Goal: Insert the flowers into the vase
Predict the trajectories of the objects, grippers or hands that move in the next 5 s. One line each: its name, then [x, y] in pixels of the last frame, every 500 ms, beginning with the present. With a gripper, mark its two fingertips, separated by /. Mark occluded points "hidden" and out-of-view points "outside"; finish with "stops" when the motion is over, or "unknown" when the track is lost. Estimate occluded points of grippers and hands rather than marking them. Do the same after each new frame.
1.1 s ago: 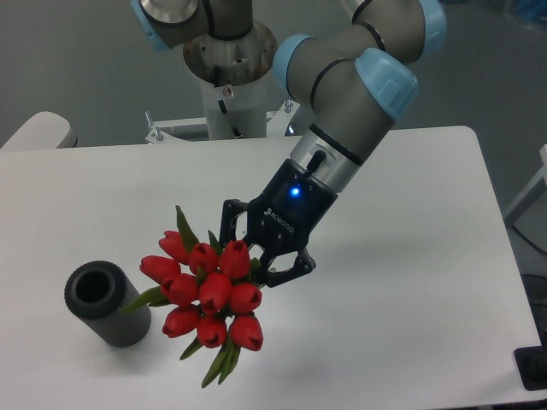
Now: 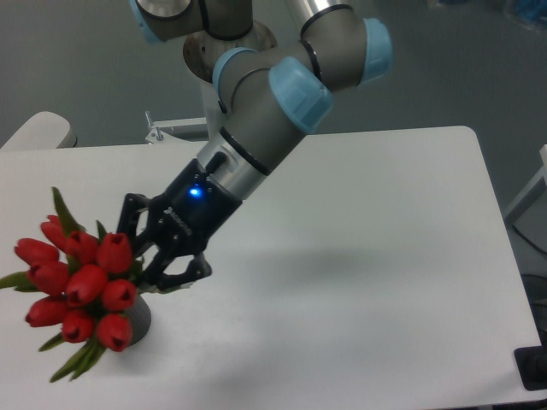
red tulip bouquet: [77, 285] [47, 269] [30, 257] [22, 250] [15, 243] [24, 237] [34, 242] [45, 252] [55, 261] [59, 270] [58, 275]
gripper: [126, 298]/[110, 280] [91, 295]/[76, 276] [42, 269]/[31, 249] [19, 270]/[11, 250] [18, 270]/[10, 249] [30, 265]/[24, 246] [47, 271]/[42, 253] [61, 281]/[57, 264] [78, 287]/[73, 267] [86, 295]/[78, 270] [102, 309]/[85, 256]

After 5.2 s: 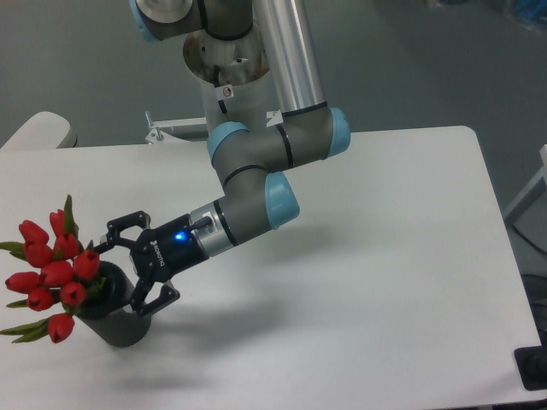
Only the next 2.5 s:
gripper: [107, 310]/[89, 257] [139, 304]/[116, 254] [203, 286]/[169, 240] [309, 294]/[258, 262] [359, 287]/[309, 256] [386, 277]/[345, 239]

